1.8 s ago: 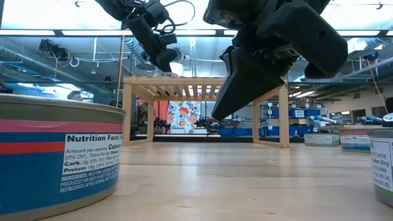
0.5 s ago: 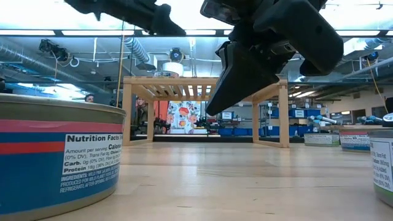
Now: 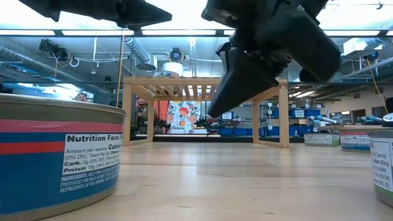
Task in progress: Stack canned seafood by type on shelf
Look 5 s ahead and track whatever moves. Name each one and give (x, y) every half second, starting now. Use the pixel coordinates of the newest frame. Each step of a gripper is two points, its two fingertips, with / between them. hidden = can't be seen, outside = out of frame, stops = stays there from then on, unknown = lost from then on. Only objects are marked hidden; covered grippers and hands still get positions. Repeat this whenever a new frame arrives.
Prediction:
robot's left gripper: (172, 17)/(172, 17) (168, 11)/(168, 11) (167, 15)/(167, 15) (166, 15)/(166, 15) (155, 9)/(155, 9) (162, 40)/(162, 40) (158, 70)/(158, 70) (164, 84)/(164, 84) (165, 81)/(165, 81) (168, 75)/(168, 75) (179, 62)/(179, 62)
robot's right gripper: (213, 116)/(213, 116) (236, 130)/(235, 130) (317, 113)/(316, 113) (352, 72)/(352, 72) (356, 72)/(355, 72) (346, 85)/(345, 86) (327, 84)/(326, 84) (323, 83)/(322, 83) (322, 83)/(321, 83) (327, 84)/(326, 84) (334, 92)/(333, 92)

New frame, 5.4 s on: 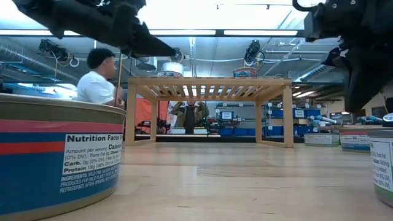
blue and pink salmon can: (49, 157) (49, 157) (49, 157) (49, 157) (49, 157) (49, 157) (49, 157) (49, 157) (61, 139) (100, 113) (132, 116)
robot's left gripper: (176, 53)/(176, 53) (163, 46)/(163, 46) (163, 46)/(163, 46) (127, 40)/(127, 40) (98, 106)/(82, 94) (99, 135)/(77, 126) (75, 81)/(63, 72) (85, 79)/(84, 78) (91, 116)/(91, 116) (139, 133)/(139, 133) (152, 129)/(152, 129)
robot's right gripper: (355, 112)/(354, 112) (365, 112)/(365, 112) (375, 128)/(375, 128) (375, 131)/(375, 131) (349, 109)/(349, 109) (340, 102)/(340, 102) (338, 102)/(338, 102) (335, 101)/(334, 101) (311, 94)/(311, 94) stops

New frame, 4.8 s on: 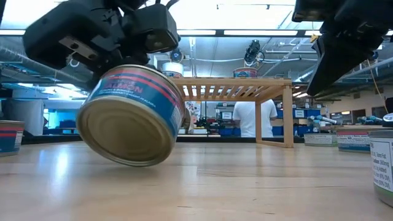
blue and pink salmon can: (131, 115) (133, 117) (157, 125) (174, 125) (180, 126) (186, 126) (187, 126) (187, 126) (192, 86) (214, 53) (247, 42)
robot's left gripper: (147, 132)/(147, 132) (152, 137)/(152, 137) (149, 147)/(149, 147) (155, 146)/(155, 146) (153, 127)/(153, 127) (150, 114)/(150, 114) (150, 116)/(150, 116) (149, 117)/(149, 117) (149, 117)/(149, 117) (149, 118)/(149, 118) (147, 121)/(147, 121)
robot's right gripper: (312, 95)/(312, 95) (311, 95)/(311, 95) (311, 95)/(311, 95) (296, 85)/(295, 85) (244, 68)/(239, 70) (212, 50)/(205, 62) (199, 93)/(187, 93) (202, 112)/(190, 110) (200, 91)/(191, 89) (221, 8)/outside (248, 41)/(246, 30)

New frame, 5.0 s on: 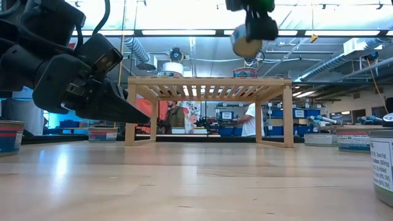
blue and pink salmon can: (247, 42) (258, 64) (260, 69) (259, 72) (258, 74) (258, 74) (256, 74) stops
robot's left gripper: (147, 121)/(147, 121) (147, 121)/(147, 121) (147, 121)/(147, 121) (147, 121)/(147, 121) (147, 122)/(147, 122) (147, 121)/(147, 121) (146, 122)/(146, 122) (146, 123)/(146, 123) (146, 123)/(146, 123) (147, 121)/(147, 121) (164, 94)/(164, 94)
robot's right gripper: (248, 41)/(246, 30) (262, 71)/(260, 60) (261, 78)/(258, 65) (254, 82)/(252, 70) (252, 69)/(252, 60) (264, 48)/(264, 48) (254, 70)/(254, 70) (248, 75)/(248, 74) (249, 42)/(249, 42) (254, 54)/(253, 55) (292, 40)/(292, 41)

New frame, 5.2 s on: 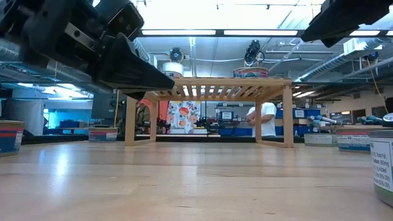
green seafood can: (322, 140) (322, 140) (322, 140) (322, 140) (322, 140) (322, 140) (329, 140) (341, 140) (349, 141) (351, 141) (354, 141)
robot's left gripper: (171, 84)/(171, 84) (148, 43)/(148, 43) (145, 26)/(145, 26) (144, 25)/(144, 24) (141, 23)/(141, 22) stops
robot's right gripper: (304, 39)/(304, 39) (328, 28)/(327, 29) (359, 98)/(359, 98) (340, 103)/(340, 103) (324, 110)/(324, 110) (327, 124)/(327, 124) (337, 135)/(337, 135) (355, 135)/(355, 135) (376, 133)/(376, 133) (374, 125)/(374, 125) (358, 126)/(358, 126)

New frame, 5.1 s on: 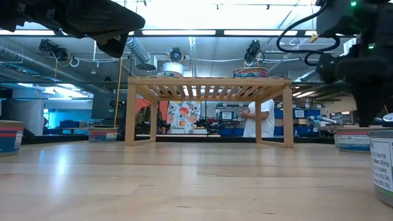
green seafood can: (354, 141) (354, 141) (354, 141) (354, 141) (351, 142) (345, 142) (342, 143) (333, 143) (319, 144) (287, 145) (287, 145)
robot's left gripper: (142, 22)/(142, 22) (142, 22)/(142, 22) (141, 23)/(141, 23) (141, 23)/(141, 23) (141, 23)/(141, 23) (141, 23)/(141, 23) (141, 23)/(141, 23) (141, 23)/(141, 23) (144, 38)/(144, 37) (146, 33)/(146, 33) (147, 33)/(147, 33)
robot's right gripper: (368, 129)/(368, 129) outside (364, 96)/(364, 96) (357, 119)/(357, 119) (362, 136)/(362, 136) (348, 133)/(348, 133) (335, 139)/(335, 139) (328, 118)/(328, 118) (328, 141)/(328, 141) (277, 126)/(277, 126) (321, 111)/(321, 111)

